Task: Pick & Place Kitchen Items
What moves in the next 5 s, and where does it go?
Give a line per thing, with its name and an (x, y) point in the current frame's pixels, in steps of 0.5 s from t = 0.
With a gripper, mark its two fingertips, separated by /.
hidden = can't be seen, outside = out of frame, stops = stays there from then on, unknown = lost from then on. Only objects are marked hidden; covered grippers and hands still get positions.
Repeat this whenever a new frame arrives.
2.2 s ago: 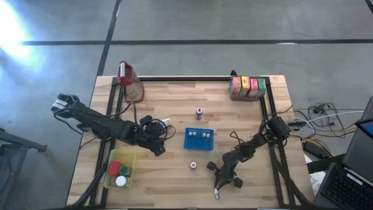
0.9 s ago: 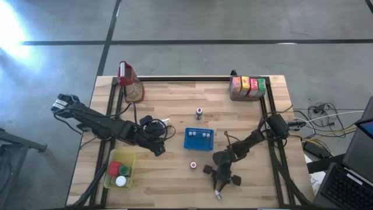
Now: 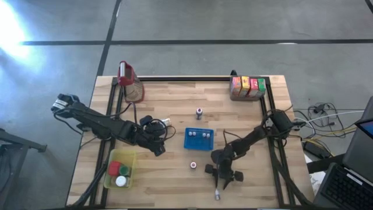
robot's right gripper: (223, 189)/(216, 188) (219, 189)/(212, 186) (222, 193)/(215, 191) (222, 193)/(217, 191) (221, 194)/(215, 192) (220, 195)/(215, 194) (221, 195)/(218, 195) (220, 192)/(218, 191) (221, 157)/(220, 155) (207, 143)/(206, 141) (206, 134)/(205, 133)

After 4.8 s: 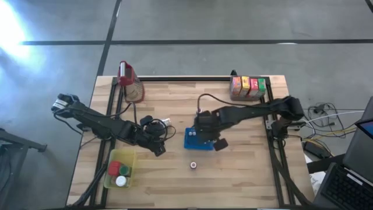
robot's right gripper: (207, 136)/(207, 134) (204, 133)/(203, 132) (202, 131)/(201, 130) (201, 132)/(200, 131) (201, 132)/(200, 132) (201, 133)/(200, 132) (201, 133)/(200, 133) (202, 133)/(199, 133) (202, 133)/(197, 131) (207, 128)/(205, 127) (212, 122)/(212, 122)

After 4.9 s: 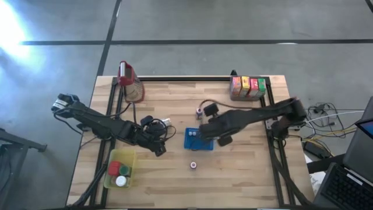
robot's right gripper: (212, 123)/(212, 123) (217, 119)/(217, 119) (215, 118)/(215, 118) (209, 115)/(210, 110) (203, 113)/(204, 106) (198, 115)/(198, 106) (197, 112)/(198, 105) (198, 114)/(199, 107) (198, 112)/(199, 108) stops

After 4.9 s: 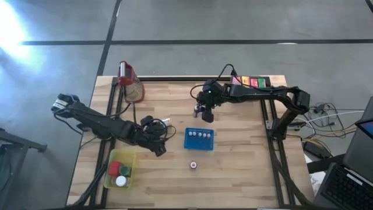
small dark bottle with white cap: (196, 111) (196, 121) (195, 138) (194, 141) stops
robot's right gripper: (196, 111)/(196, 107) (199, 121)/(198, 116) (199, 142)/(196, 137) (195, 143)/(193, 139) (193, 141)/(191, 136) (192, 141)/(191, 137) (192, 141)/(191, 138) stops

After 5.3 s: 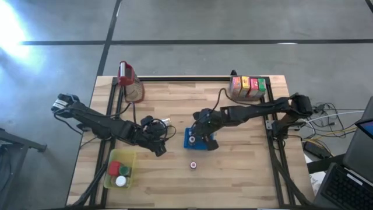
robot's left gripper: (165, 130)/(168, 138) (165, 130)/(168, 138) (165, 130)/(169, 138) (165, 130)/(169, 138) (166, 129)/(169, 137) (169, 129)/(172, 137) (168, 129)/(172, 137) (166, 126)/(170, 137) (163, 127)/(168, 139) (163, 118)/(167, 130) (167, 115)/(170, 127)
robot's right gripper: (194, 141)/(191, 135) (211, 129)/(210, 126) (228, 124)/(228, 124) (235, 123)/(235, 121) (235, 123)/(235, 121) (235, 124)/(235, 120) (235, 125)/(235, 119) (235, 126)/(235, 118) stops

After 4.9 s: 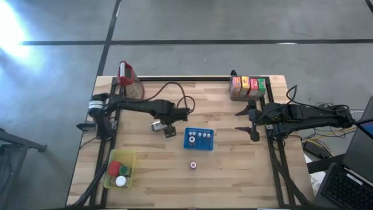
glass spice jar with wooden lid: (160, 125) (160, 125) (160, 124) (164, 117) (165, 109) (165, 111) (166, 112) (166, 115) (166, 117) stops
robot's left gripper: (166, 116)/(169, 128) (165, 115)/(168, 127) (166, 120)/(168, 129) (171, 111)/(175, 119) (167, 100)/(172, 106) (166, 102)/(171, 109) (169, 104)/(175, 110) (169, 108)/(175, 115) (170, 110)/(175, 118) (167, 108)/(172, 115) (164, 105)/(168, 114)

